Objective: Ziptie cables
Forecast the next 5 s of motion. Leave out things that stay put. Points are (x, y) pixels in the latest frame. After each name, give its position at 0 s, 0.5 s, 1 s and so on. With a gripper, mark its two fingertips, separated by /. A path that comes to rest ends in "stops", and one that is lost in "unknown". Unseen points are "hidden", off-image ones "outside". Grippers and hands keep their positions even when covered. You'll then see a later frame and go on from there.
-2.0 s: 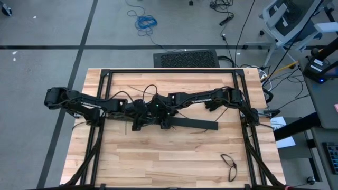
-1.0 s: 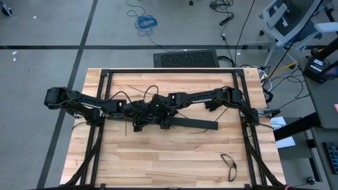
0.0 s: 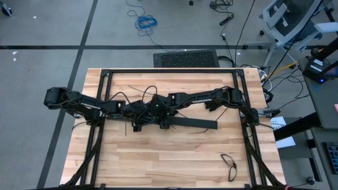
long black cable raceway: (161, 120) (161, 118) (162, 117) (163, 115) stops
robot's right gripper: (156, 123)/(155, 116) (154, 123)/(153, 115) (157, 117)/(157, 110) stops

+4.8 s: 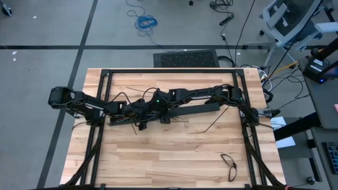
robot's left gripper: (152, 112)/(153, 119) (153, 111)/(154, 118) (154, 110)/(155, 117) (153, 106)/(154, 114) (142, 107)/(144, 114) (147, 111)/(148, 118) (150, 112)/(151, 119) (151, 111)/(152, 118) stops

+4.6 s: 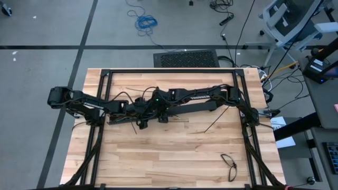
long black cable raceway: (163, 112) (165, 118) (167, 124) (169, 130) (166, 128) stops
black zip tie: (130, 121) (132, 128) (134, 134) (136, 141) (133, 137) (133, 139) (134, 141) (136, 144) (138, 145) (138, 143) (137, 140)
bundle of thin cables: (144, 116) (146, 122) (147, 127) (149, 133) (146, 131) stops
robot's left gripper: (151, 110)/(152, 117) (154, 111)/(155, 119) (156, 120)/(157, 127) (158, 126)/(158, 133) (154, 123)/(154, 131) (153, 123)/(153, 131) (148, 122)/(148, 130) (145, 128)/(145, 135) (148, 127)/(149, 134) (149, 125)/(150, 133) (150, 125)/(151, 136)
robot's right gripper: (155, 117)/(155, 110) (157, 119)/(157, 111) (159, 129)/(159, 121) (160, 136)/(160, 128) (158, 134)/(157, 126) stops

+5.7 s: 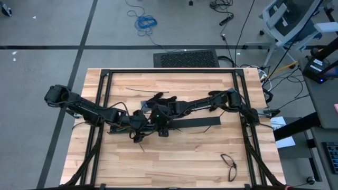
black zip tie: (136, 139) (136, 129) (141, 137) (144, 140) stops
robot's left gripper: (148, 123)/(149, 135) (151, 114)/(153, 126) (151, 119)/(153, 131) (151, 119)/(152, 131) (149, 119)/(151, 131) (149, 119)/(151, 131) (147, 118)/(149, 130) (147, 120)/(150, 132) stops

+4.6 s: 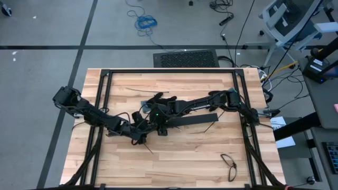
black zip tie: (143, 142) (143, 142) (143, 142) (143, 142) (143, 142) (143, 142) (141, 142) (140, 141) (138, 141) (136, 141) (135, 141)
robot's left gripper: (149, 121)/(151, 131) (149, 122)/(151, 130) (149, 122)/(151, 130) (149, 122)/(151, 130) (149, 122)/(151, 130) (149, 120)/(151, 128) (150, 121)/(151, 129) (148, 119)/(152, 130) (146, 118)/(148, 130) (141, 119)/(144, 131) (141, 120)/(145, 131)

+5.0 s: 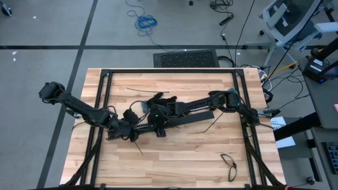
long black cable raceway: (161, 124) (162, 124) (163, 123) (166, 123) (168, 123) stops
black zip tie: (135, 141) (135, 141) (136, 142) (138, 143) (140, 144) (141, 146) (140, 146) (139, 146) stops
bundle of thin cables: (144, 129) (144, 128) (145, 127) (148, 127) (151, 127) stops
robot's left gripper: (141, 120)/(145, 131) (141, 120)/(145, 132) (141, 121)/(144, 133) (141, 122)/(144, 133) (144, 121)/(146, 133) (148, 121)/(151, 133) stops
robot's right gripper: (152, 130)/(151, 122) (153, 128)/(153, 121) (155, 127)/(155, 120) (159, 128)/(159, 121) (164, 129)/(164, 121) stops

